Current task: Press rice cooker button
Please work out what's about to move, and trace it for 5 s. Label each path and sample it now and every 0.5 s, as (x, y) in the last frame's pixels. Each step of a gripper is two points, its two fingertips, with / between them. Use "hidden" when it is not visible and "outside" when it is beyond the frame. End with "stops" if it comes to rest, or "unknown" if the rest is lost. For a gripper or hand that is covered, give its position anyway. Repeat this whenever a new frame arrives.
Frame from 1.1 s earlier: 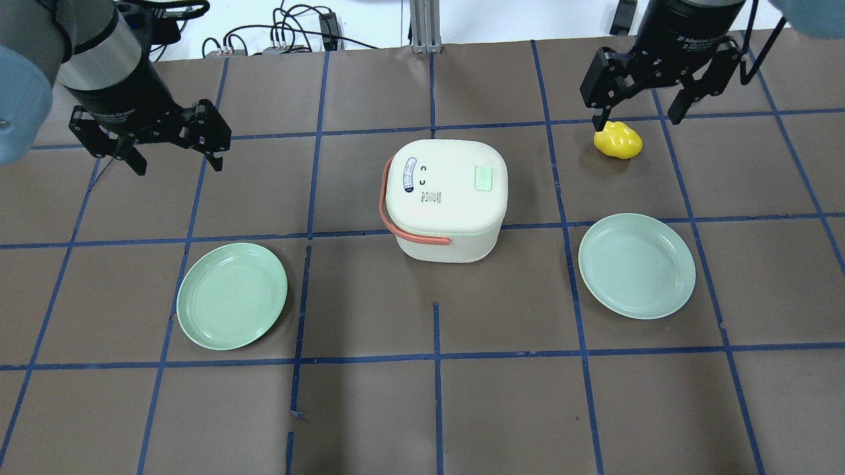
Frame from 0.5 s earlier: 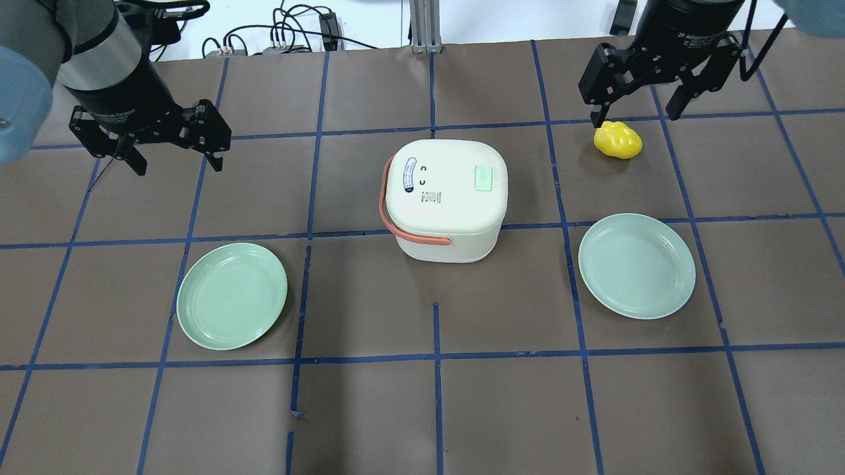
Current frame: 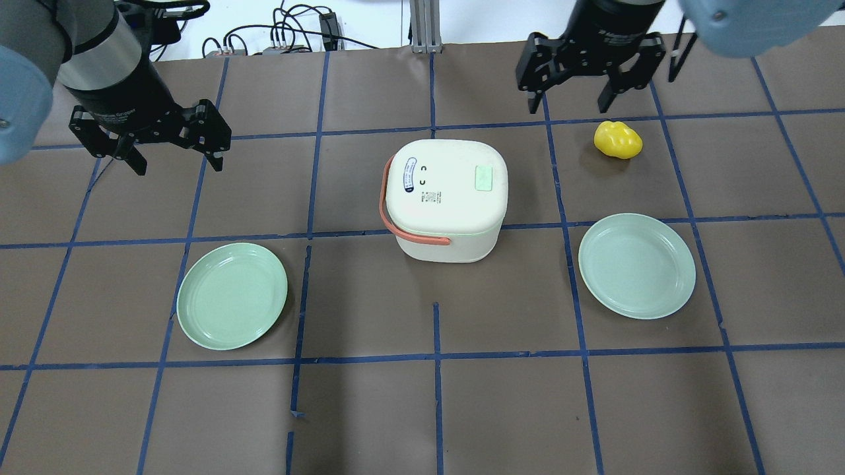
white rice cooker with orange handle: (445, 201) (445, 201) (445, 201) (445, 201) (445, 201) (445, 201) (445, 201) (445, 201) (445, 198) (444, 183) (442, 183)
robot's right gripper: (539, 108)/(604, 107) (482, 145)/(508, 144) (492, 164)/(492, 164) (491, 167)/(491, 167) (486, 170)/(486, 170) (485, 170)/(485, 170) (485, 171)/(485, 171) (486, 173)/(486, 173) (485, 162)/(486, 162) (484, 90)/(523, 92) (548, 67)/(612, 63)

